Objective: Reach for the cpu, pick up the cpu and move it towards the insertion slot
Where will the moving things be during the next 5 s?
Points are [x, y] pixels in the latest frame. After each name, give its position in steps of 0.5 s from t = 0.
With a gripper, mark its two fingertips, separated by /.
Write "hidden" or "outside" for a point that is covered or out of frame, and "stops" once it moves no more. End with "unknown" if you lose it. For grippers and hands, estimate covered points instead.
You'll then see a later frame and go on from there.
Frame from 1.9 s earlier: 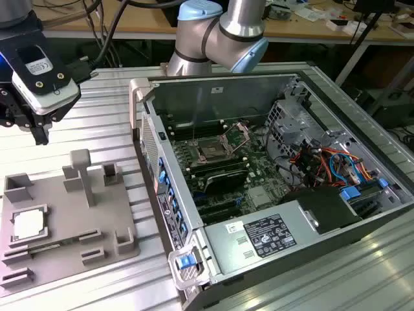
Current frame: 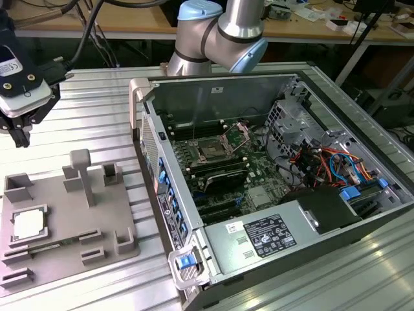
gripper: [29, 150]/[28, 150] [24, 151]/[23, 151] [14, 153]/[14, 153] [2, 158]/[2, 158] [2, 159]/[1, 159] [2, 159]/[1, 159] [3, 162]/[2, 162] [11, 161]/outside [19, 161]/outside [21, 168]/outside [22, 170]/outside

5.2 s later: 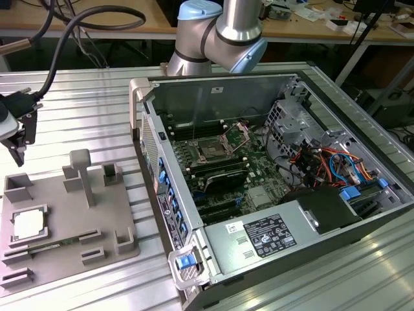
gripper: [22, 170]/outside [25, 169]/outside [25, 170]/outside [26, 171]/outside [27, 172]/outside [27, 173]/outside [27, 173]/outside [27, 173]/outside [28, 175]/outside [30, 179]/outside [34, 188]/outside

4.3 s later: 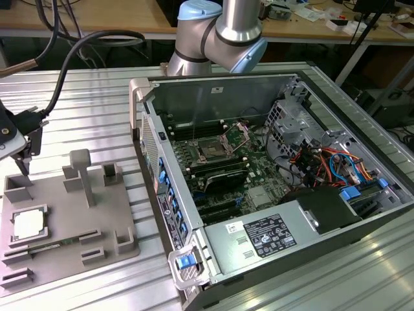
gripper: [29, 177]/outside [32, 184]/outside [35, 193]/[1, 200] [37, 197]/[3, 205] [39, 201]/[5, 209] [40, 205]/[7, 213] [42, 208]/[9, 216] [46, 212]/[9, 221] stops

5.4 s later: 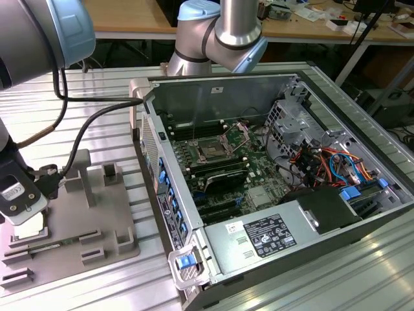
gripper: [48, 215]/[11, 224] [49, 218]/[14, 227] [53, 220]/[14, 230] [53, 222]/[14, 232] [53, 223]/[14, 233] [53, 224]/[15, 234] [54, 225]/[16, 235] [53, 226]/[16, 235] [51, 227]/[19, 235] stops

